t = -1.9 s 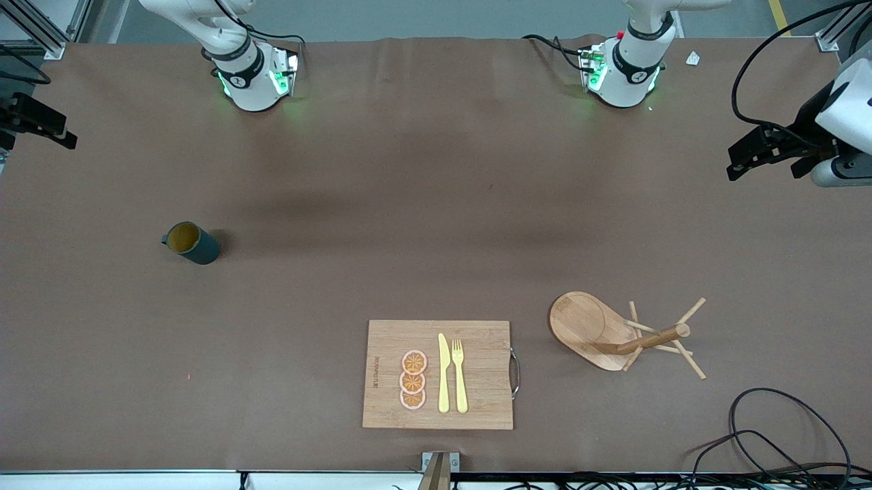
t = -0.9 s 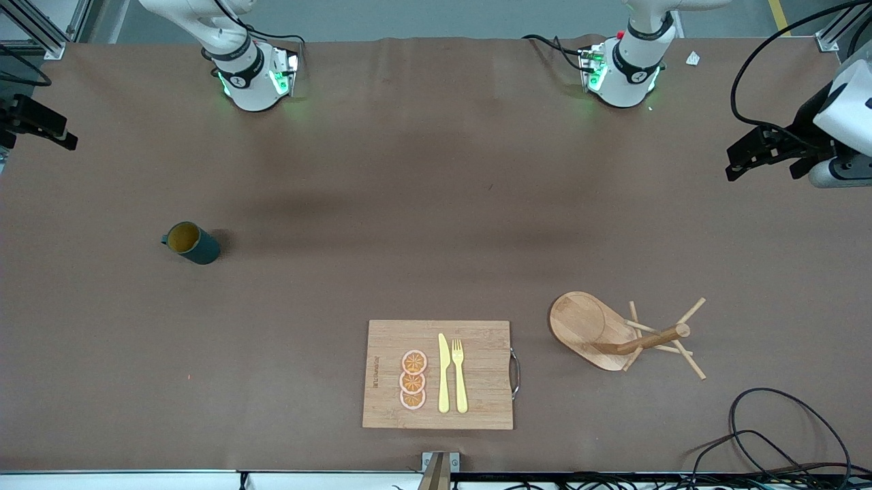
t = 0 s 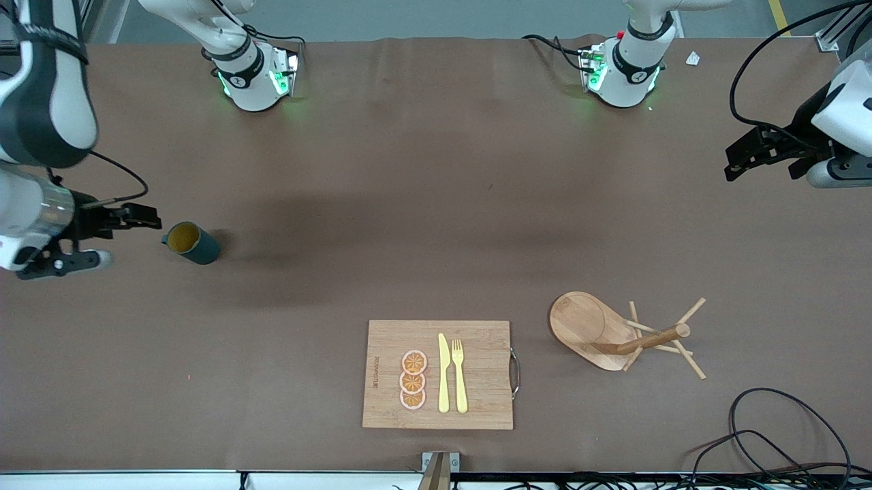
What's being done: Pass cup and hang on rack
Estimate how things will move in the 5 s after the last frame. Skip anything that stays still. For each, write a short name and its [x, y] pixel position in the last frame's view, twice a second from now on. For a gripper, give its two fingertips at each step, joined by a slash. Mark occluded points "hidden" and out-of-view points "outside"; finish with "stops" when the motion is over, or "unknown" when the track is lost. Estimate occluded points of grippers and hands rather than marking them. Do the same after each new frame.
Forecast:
dark teal mug: [192, 244] [192, 244] [193, 244] [212, 240] [270, 229] [328, 217] [399, 216] [447, 221] [458, 225] stops
robot's left gripper: [730, 176]/[789, 174] [730, 177]/[789, 174] [730, 177]/[789, 175] [730, 177]/[789, 175] [729, 177]/[789, 175] [738, 179]/[797, 176] [737, 181]/[795, 177] [729, 180]/[787, 177] [712, 185]/[764, 169] [610, 189]/[653, 162] [553, 196]/[591, 164]
robot's right gripper: [112, 233]/[157, 224] [130, 252]/[166, 232] [158, 256]/[184, 237] [180, 250]/[182, 248] [213, 240]/[214, 240] [306, 220]/[308, 220] [385, 217]/[387, 216] [433, 223]/[435, 223] [445, 227]/[447, 227] [435, 231]/[457, 228] [393, 220]/[434, 216]

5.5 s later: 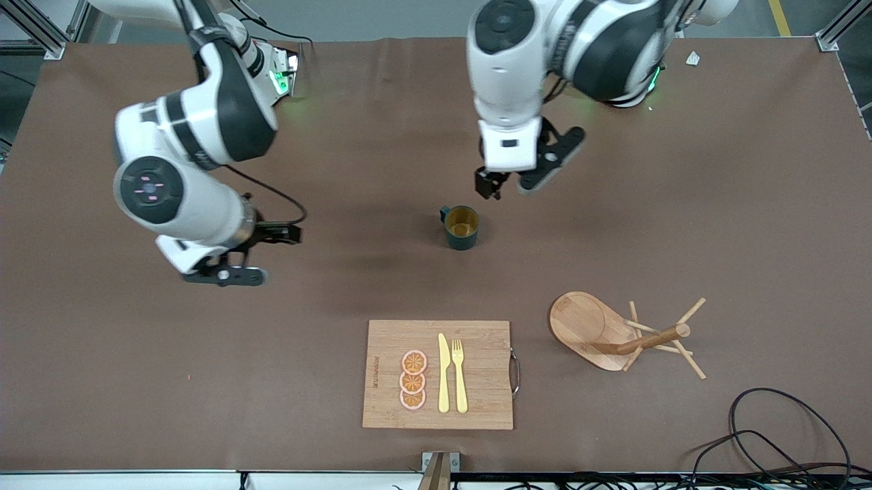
dark teal mug: [461, 227] [461, 227] [461, 227] [461, 227] [460, 228] [455, 234] [455, 255] [467, 278] [490, 300] [534, 310] [577, 306]
robot's left gripper: [496, 195]/[530, 164] [439, 204]/[465, 175] [426, 223]/[449, 197] [434, 235]/[457, 211] [439, 234]/[457, 215] [443, 229]/[448, 224] [432, 251]/[437, 246] [430, 263]/[435, 256] [457, 279]/[461, 270] [515, 289]/[517, 280] [566, 284]/[567, 276]
robot's right gripper: [244, 236]/[291, 239] [142, 227]/[190, 226] [82, 210]/[131, 211] [46, 207]/[100, 209] [48, 204]/[103, 206] [47, 189]/[102, 191] [40, 168]/[96, 169] [30, 144]/[88, 145] stops

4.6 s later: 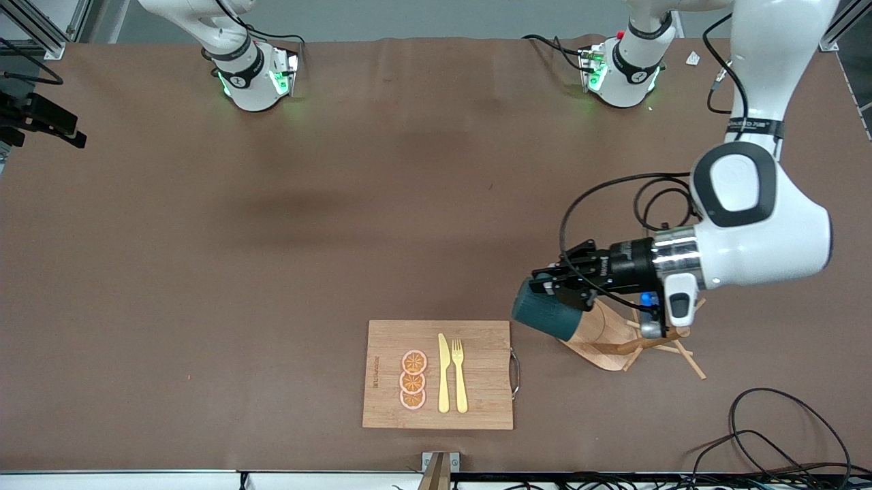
dark teal mug: [548, 310] [587, 304] [613, 297] [617, 307] [619, 317] [621, 326] [623, 319] stops
robot's left gripper: [531, 287]/[533, 279] [576, 282]/[577, 274] [609, 273]/[609, 266] [625, 277]/[624, 271] [631, 284]/[630, 279] [643, 294]/[638, 276] [683, 269]/[690, 246] [715, 223]/[761, 218] [726, 199]/[783, 198] stops

